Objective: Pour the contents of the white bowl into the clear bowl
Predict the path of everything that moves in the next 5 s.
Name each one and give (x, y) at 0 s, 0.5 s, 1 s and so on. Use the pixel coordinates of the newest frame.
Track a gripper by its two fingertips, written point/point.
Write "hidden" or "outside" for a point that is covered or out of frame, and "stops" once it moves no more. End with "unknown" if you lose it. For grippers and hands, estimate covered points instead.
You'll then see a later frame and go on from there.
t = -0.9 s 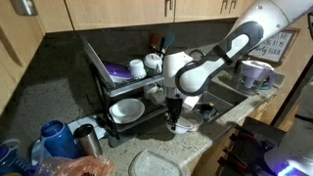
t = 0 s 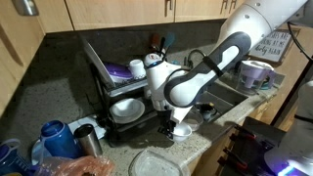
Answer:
small white bowl: (179, 132) (180, 131) (180, 132) (179, 134) (178, 135) (176, 136) stops
gripper: (172, 136)/(171, 138) (173, 135)/(171, 137) (172, 139)/(171, 140) (172, 141)/(171, 143) (170, 142)/(169, 143) (168, 144)/(167, 145) (168, 144)/(167, 145) (168, 144)/(167, 145) (169, 144)/(167, 146) (170, 142)/(165, 149) (168, 134)/(158, 147)

